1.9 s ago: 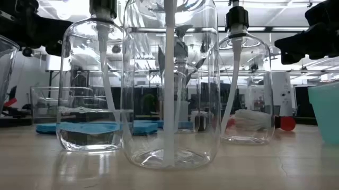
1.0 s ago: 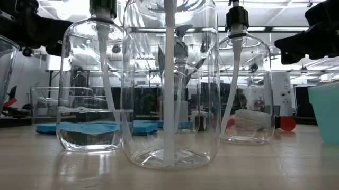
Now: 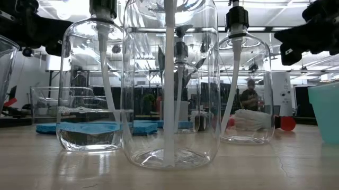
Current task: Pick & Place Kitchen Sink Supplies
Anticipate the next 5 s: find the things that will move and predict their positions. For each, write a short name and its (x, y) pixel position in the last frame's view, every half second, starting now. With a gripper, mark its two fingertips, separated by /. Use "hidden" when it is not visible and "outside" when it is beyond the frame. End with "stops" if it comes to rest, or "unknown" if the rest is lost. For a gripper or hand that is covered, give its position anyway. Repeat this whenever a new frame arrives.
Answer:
red and white dish brush: (280, 122) (280, 122) (280, 122) (280, 122) (280, 122) (280, 122) (286, 121) (288, 112) (292, 89) (301, 61) (315, 44)
robot's right gripper: (274, 36)/(274, 36) (267, 42)/(266, 46) (257, 73)/(265, 80) (263, 98)/(277, 100) (266, 114)/(280, 113) (264, 121)/(275, 120) (268, 126)/(272, 125) (278, 119)/(279, 119) (279, 93)/(280, 94) (305, 64)/(306, 66) outside

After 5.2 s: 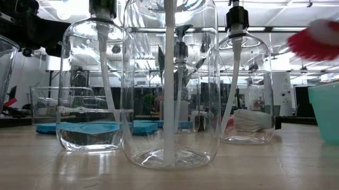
red and white dish brush: (322, 41) (331, 73) hidden hidden hidden hidden hidden hidden hidden hidden hidden
white brush with black handle: (254, 120) (254, 120) (254, 120) (254, 120) (254, 120) (254, 120) (254, 120) (257, 120) (274, 120) (284, 105) (304, 51)
robot's right gripper: outside outside outside outside (310, 53)/(327, 57) (257, 70)/(278, 75) (247, 101)/(266, 105) (251, 119)/(269, 121) (257, 129)/(269, 129) (265, 117)/(271, 118) (271, 65)/(275, 68)

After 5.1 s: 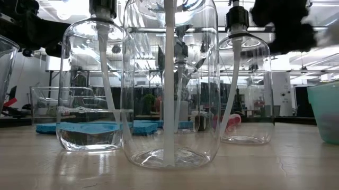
white brush with black handle: (308, 39) (318, 20) (325, 41) (329, 65) (329, 51) hidden hidden hidden hidden hidden hidden
robot's right gripper: (279, 50)/(282, 54) outside outside outside outside outside (316, 27)/(327, 37) (252, 34)/(271, 40) (224, 67)/(239, 71) (224, 104)/(239, 105) (225, 120)/(238, 120)

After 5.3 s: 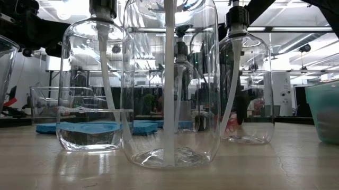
red and white dish brush: (226, 122) (234, 118) (252, 108) (270, 71) (289, 25) (318, 20) (330, 58) (332, 75) stops
robot's right gripper: (227, 126)/(238, 126) (232, 127)/(234, 127) (240, 116)/(242, 116) (251, 79)/(252, 80) (293, 23)/(292, 26) outside outside outside outside (330, 22)/(332, 31) (250, 22)/(264, 32)

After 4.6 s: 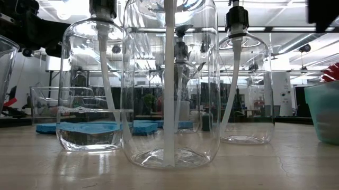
black loop-handled brush: (206, 122) (206, 122) (206, 122) (206, 122) (206, 122) (206, 122) (206, 122) (206, 122) (209, 122) (222, 117) (253, 91)
robot's right gripper: (313, 23)/(320, 32) (243, 27)/(258, 37) (212, 67)/(229, 74) (203, 101)/(219, 106) (196, 106)/(212, 111) (199, 109)/(214, 113) (200, 111)/(215, 114) (201, 116)/(217, 119) (200, 123)/(216, 126) (216, 127)/(223, 127) (241, 103)/(246, 103)

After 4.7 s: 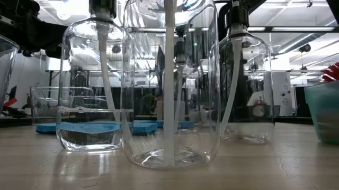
black loop-handled brush: (232, 113) (271, 71) hidden hidden hidden hidden hidden hidden hidden hidden hidden
robot's left gripper: (72, 36)/(72, 36) (72, 37)/(72, 37) (72, 38)/(72, 38) (72, 38)/(71, 38) (71, 39)/(71, 39) (71, 39)/(71, 39) (71, 39)/(71, 39) (71, 39)/(71, 39) (71, 39)/(71, 39) (77, 36)/(77, 36) (80, 39)/(80, 39)
robot's right gripper: (230, 120)/(236, 120) (267, 78)/(270, 79) outside outside outside outside outside outside (280, 9)/(280, 9) (279, 24)/(279, 24) (282, 31)/(282, 31)

